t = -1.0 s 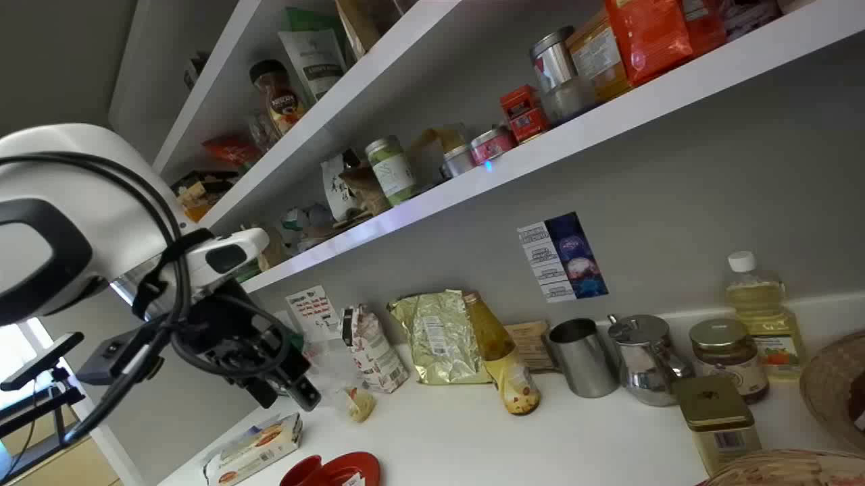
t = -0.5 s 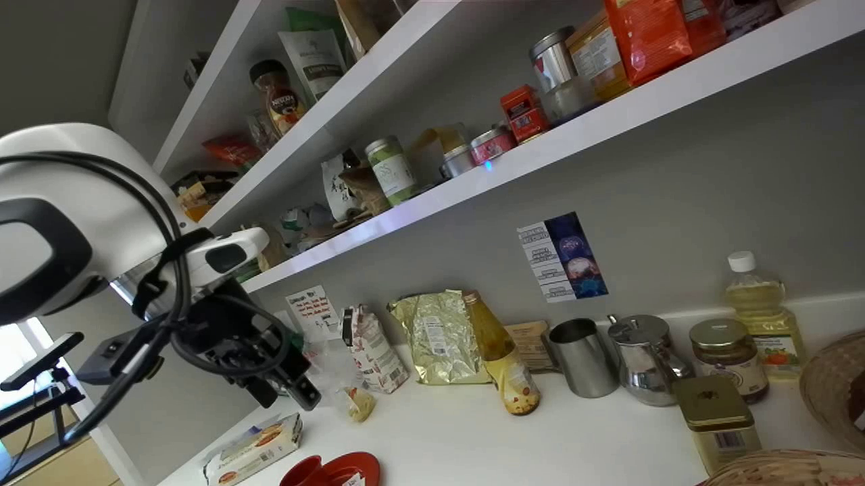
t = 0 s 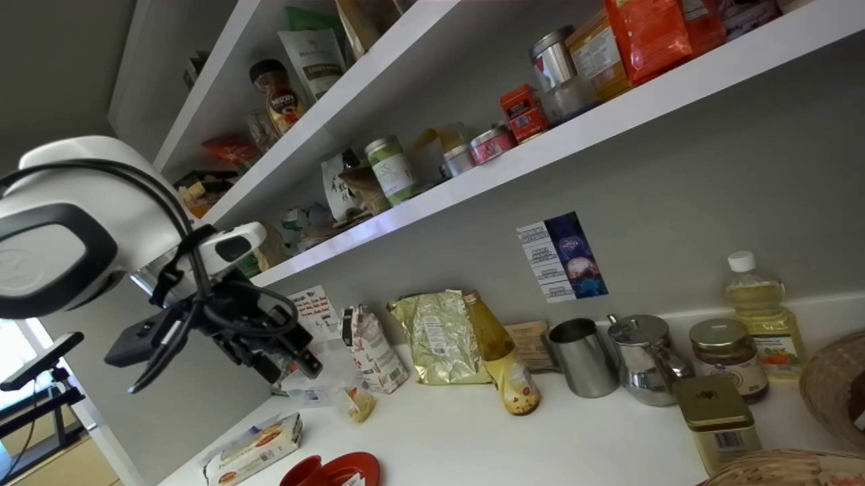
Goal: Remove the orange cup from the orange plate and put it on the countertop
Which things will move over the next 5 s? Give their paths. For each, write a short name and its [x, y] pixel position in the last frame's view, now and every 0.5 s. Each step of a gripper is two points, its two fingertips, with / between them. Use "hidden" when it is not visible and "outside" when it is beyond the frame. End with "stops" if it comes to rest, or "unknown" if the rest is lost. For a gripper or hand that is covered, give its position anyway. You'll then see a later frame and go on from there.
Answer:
orange cup: [308, 482] [308, 482] [308, 482] [308, 482] [308, 482] [308, 482] [309, 483] [317, 483] [323, 477] [308, 465] [273, 461]
gripper: [317, 376]/[279, 381] [315, 349]/[281, 358] [316, 386]/[283, 390] [320, 423]/[286, 425] [330, 448]/[295, 448] [338, 467]/[302, 468] [335, 479]/[312, 480] [330, 482]/[327, 482] [340, 471]/[337, 471] [325, 453]/[322, 453] [287, 447]/[284, 448]

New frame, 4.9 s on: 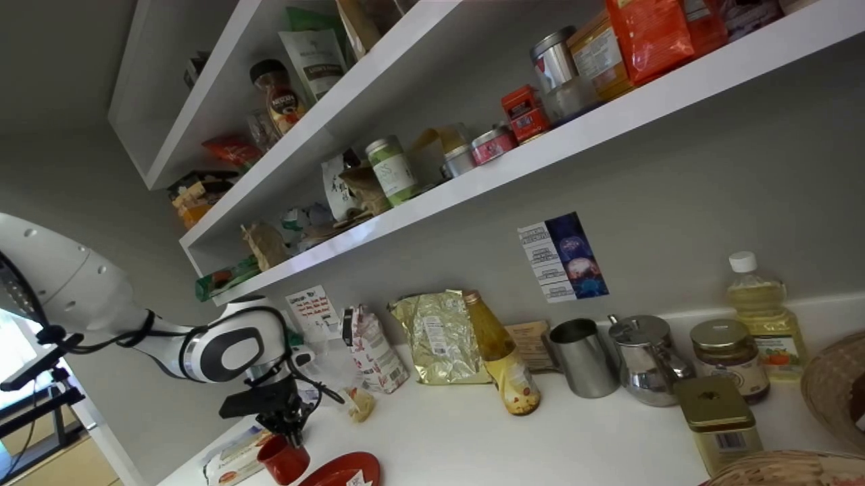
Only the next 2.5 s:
orange cup: [284, 459] [245, 466] [231, 483] hidden hidden hidden
gripper: [298, 448]/[295, 448] [259, 452]/[256, 452] [244, 468]/[241, 469] [243, 478]/[240, 479] outside outside

